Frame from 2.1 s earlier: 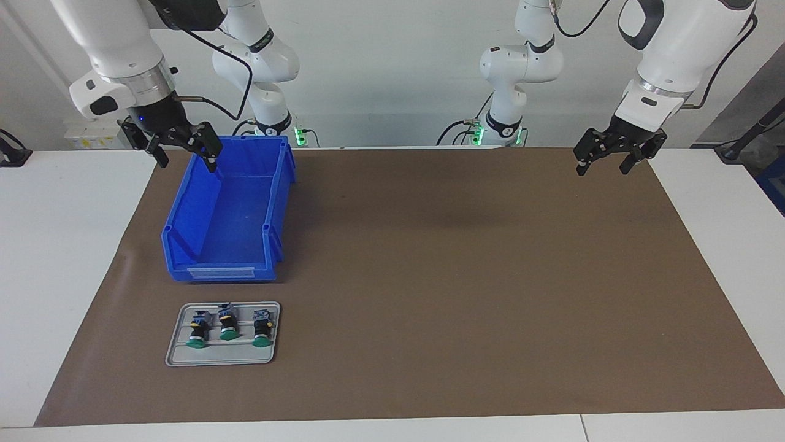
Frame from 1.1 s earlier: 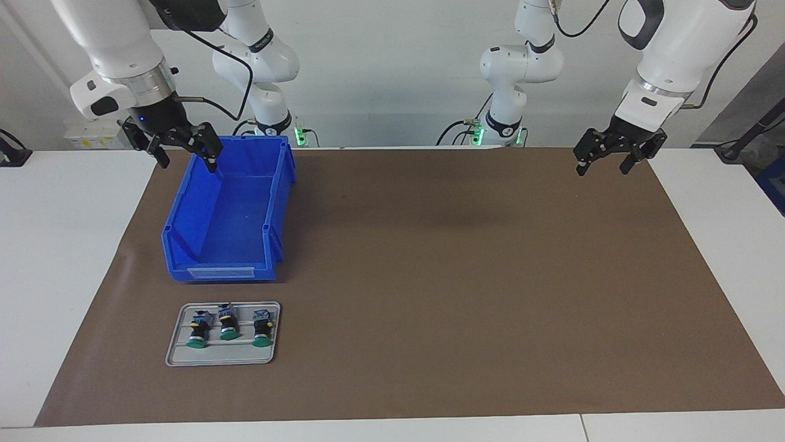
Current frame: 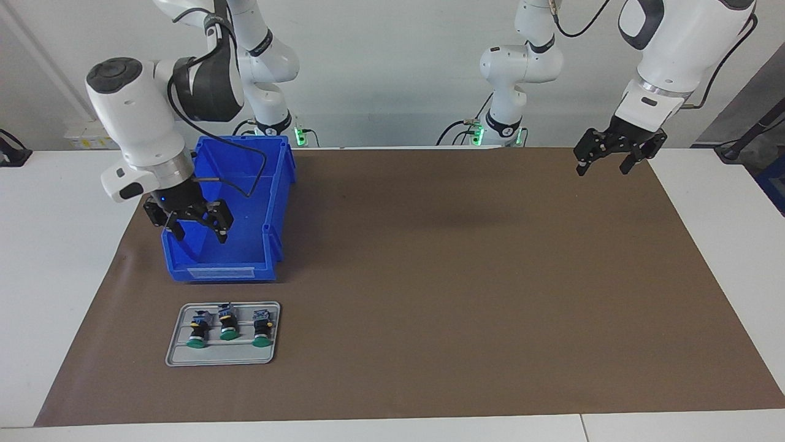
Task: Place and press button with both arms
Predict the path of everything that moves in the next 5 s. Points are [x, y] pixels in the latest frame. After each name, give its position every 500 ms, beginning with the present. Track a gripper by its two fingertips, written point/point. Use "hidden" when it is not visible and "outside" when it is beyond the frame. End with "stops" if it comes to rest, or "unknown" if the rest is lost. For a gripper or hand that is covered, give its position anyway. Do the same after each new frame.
green-capped push button: [227, 322] [227, 322] [227, 322] [227, 322] [223, 321] [219, 321] [237, 301] [321, 266] [373, 244] [406, 231] [434, 237]
robot's right gripper: [181, 265]/[219, 266] [191, 298]/[226, 298] [203, 313]/[235, 312] [215, 318]/[242, 316] [217, 319]/[239, 316] [214, 318]/[228, 316] [235, 294]/[248, 295] [323, 262]/[333, 268] [383, 225]/[389, 234] [412, 223]/[415, 232] [441, 235]/[442, 243]

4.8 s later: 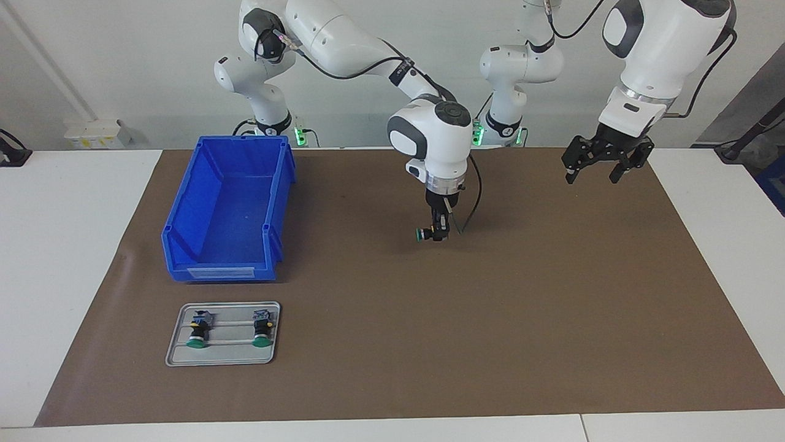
robot's left gripper: [573, 180]/[613, 179] [570, 178]/[611, 178] [563, 179]/[605, 180] [559, 202]/[600, 203] [531, 224]/[573, 234] [483, 220]/[514, 242] [445, 213]/[465, 237] [425, 227]/[438, 250] [421, 239]/[434, 261] stops
robot's right gripper: [435, 230]/[436, 239] [446, 238]/[447, 247] [435, 240]/[437, 248] [433, 232]/[436, 251] [402, 221]/[410, 246] [342, 211]/[362, 235] [267, 201]/[302, 214] [205, 191]/[247, 195] [181, 174]/[225, 178] [179, 161]/[223, 165] [184, 158]/[229, 162]

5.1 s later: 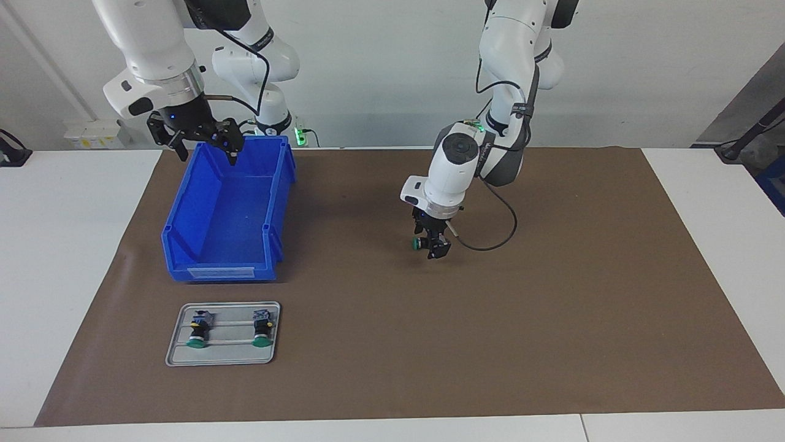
green-capped push button: [428, 243] [428, 243] [428, 243] [428, 243] [426, 241] [427, 241] [433, 245] [447, 250] [473, 252] [497, 253] [512, 254]
robot's left gripper: [418, 234]/[431, 257] [416, 231]/[427, 253] [413, 230]/[424, 252] [411, 232]/[421, 252] [412, 236]/[419, 251] [413, 238]/[418, 249] [418, 243]/[425, 254] [431, 247]/[439, 259] [457, 244]/[465, 258] [487, 245]/[494, 259] [497, 246]/[505, 260]

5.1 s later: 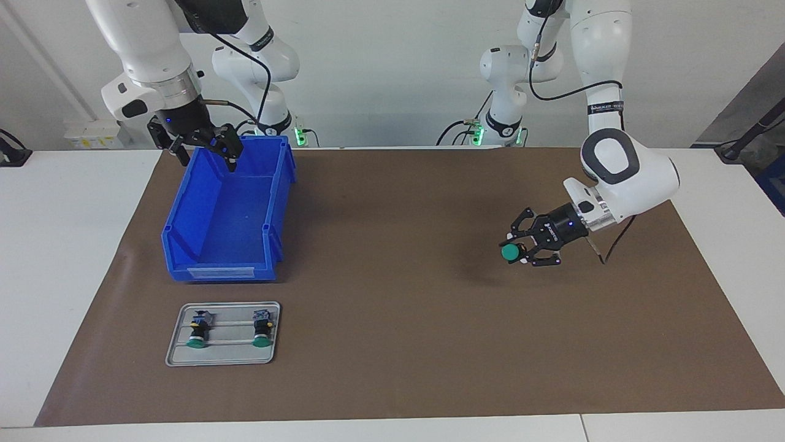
green-capped push button: [516, 254] [514, 247] [498, 236] [490, 230] [475, 223] [464, 216] [462, 213] [457, 213] [446, 211] [440, 213] [439, 216]
robot's left gripper: [501, 247]/[510, 261] [507, 239]/[514, 253] [486, 228]/[492, 242] [477, 220]/[483, 233] [462, 213]/[466, 226] [453, 206]/[456, 218] [455, 203]/[458, 216] [448, 203]/[452, 216] [433, 201]/[437, 213] [431, 205]/[435, 217] [430, 207]/[433, 219]

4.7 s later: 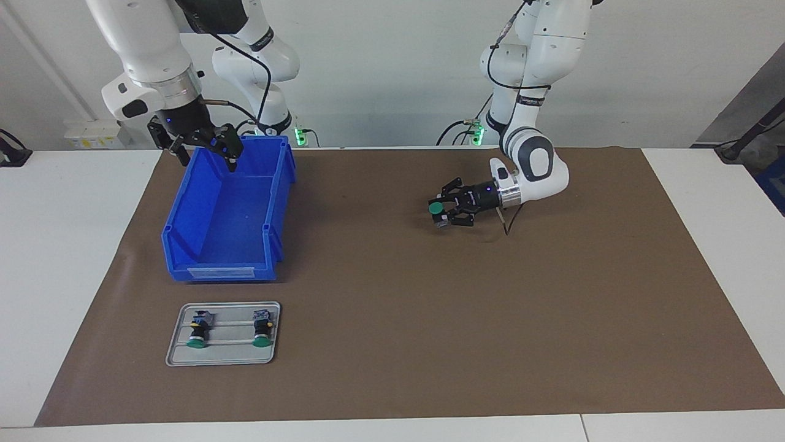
robot's left gripper: [430, 205]/[433, 218] [430, 207]/[433, 219] [431, 209]/[434, 221] [432, 209]/[435, 221] [433, 209]/[436, 221] [436, 207]/[441, 223] [440, 206]/[447, 227] [444, 211]/[454, 236] [455, 231]/[471, 261] [464, 240]/[485, 271] [480, 241]/[505, 272]

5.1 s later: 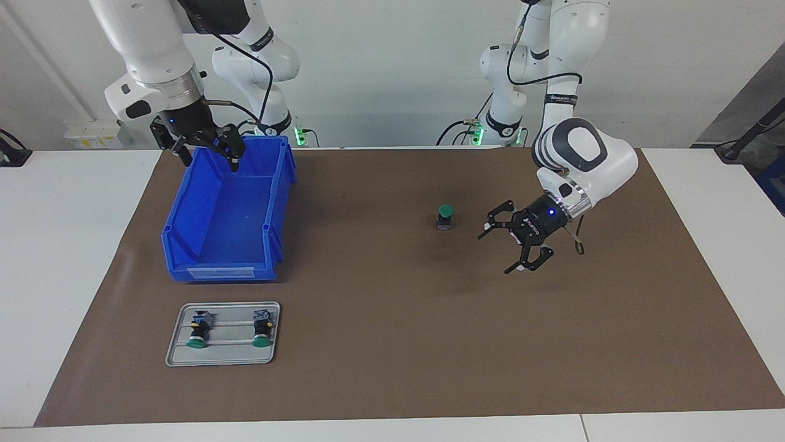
robot's left gripper: [481, 241]/[506, 272] [498, 242]/[527, 270] [506, 236]/[540, 255] [467, 218]/[500, 224] [462, 205]/[471, 206] [455, 200]/[455, 200] [454, 206]/[454, 206] [451, 211]/[451, 211] [448, 214]/[448, 214] stops
robot's right gripper: [191, 162]/[234, 168] [218, 170]/[262, 172] [268, 180]/[309, 180] [279, 179]/[319, 180] [276, 180]/[316, 181] stops

